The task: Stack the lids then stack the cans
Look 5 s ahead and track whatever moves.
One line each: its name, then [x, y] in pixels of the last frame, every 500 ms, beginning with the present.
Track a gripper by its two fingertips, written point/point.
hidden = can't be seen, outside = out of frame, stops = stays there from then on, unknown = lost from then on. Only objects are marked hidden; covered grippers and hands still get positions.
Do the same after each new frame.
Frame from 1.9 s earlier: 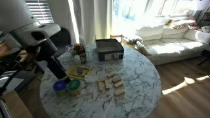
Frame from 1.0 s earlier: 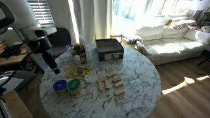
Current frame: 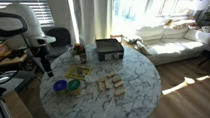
blue lid: [60, 85] [60, 85] [60, 85] [60, 85] [60, 85] [61, 85] [62, 85] [63, 86] [64, 84] [60, 82] [55, 80]
gripper: [52, 77]/[51, 72] [49, 83]/[49, 78] [53, 83]/[54, 79] [57, 83]/[57, 79] [61, 84]/[61, 82] [63, 82]/[63, 81] [63, 82]/[63, 81] [64, 81]/[64, 81] [64, 80]/[64, 79] [61, 75]/[61, 75] [52, 70]/[52, 70]

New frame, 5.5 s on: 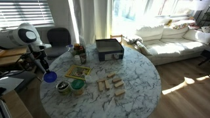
gripper: [49, 73]/[49, 73] [50, 75]/[50, 74] [55, 67]/[52, 66] [61, 61]/[58, 59] [70, 66]/[68, 65] [79, 73]/[78, 71] [80, 78]/[80, 76] [82, 82]/[81, 80] [82, 83]/[82, 82] [82, 82]/[82, 82] [82, 79]/[82, 79]

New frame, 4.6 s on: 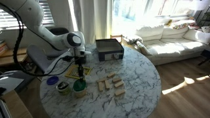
green lid: [79, 85] [79, 82] [73, 76] [65, 76] [56, 76] [51, 76] [53, 78] [56, 79] stops
gripper: [82, 82]/[82, 82] [82, 78]/[82, 78] [76, 72]/[76, 72] [57, 68]/[57, 68] [50, 69]/[50, 69] [53, 73]/[53, 73] [56, 74]/[56, 74] [58, 73]/[57, 73] [65, 66]/[62, 64] [80, 69]/[78, 65] [84, 79]/[83, 73]

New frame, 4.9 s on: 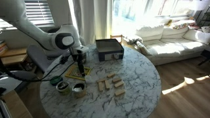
tan-labelled can: [79, 90] [80, 90] [80, 90] [80, 87] [80, 82] [73, 77] [61, 79] [60, 81] [61, 82] [62, 83] [61, 84]
gripper: [84, 76]/[83, 71] [82, 84]/[81, 78] [81, 87]/[81, 81] [81, 85]/[81, 84] [81, 81]/[81, 80] [73, 74]/[73, 74] [62, 76]/[62, 75] [61, 77]/[61, 77] [62, 78]/[62, 77] stops

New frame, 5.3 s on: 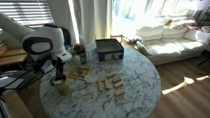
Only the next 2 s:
gripper: [62, 79]/[62, 78] [61, 79]/[61, 78] [61, 80]/[62, 74] [62, 71]/[63, 63] [58, 63]/[58, 55]

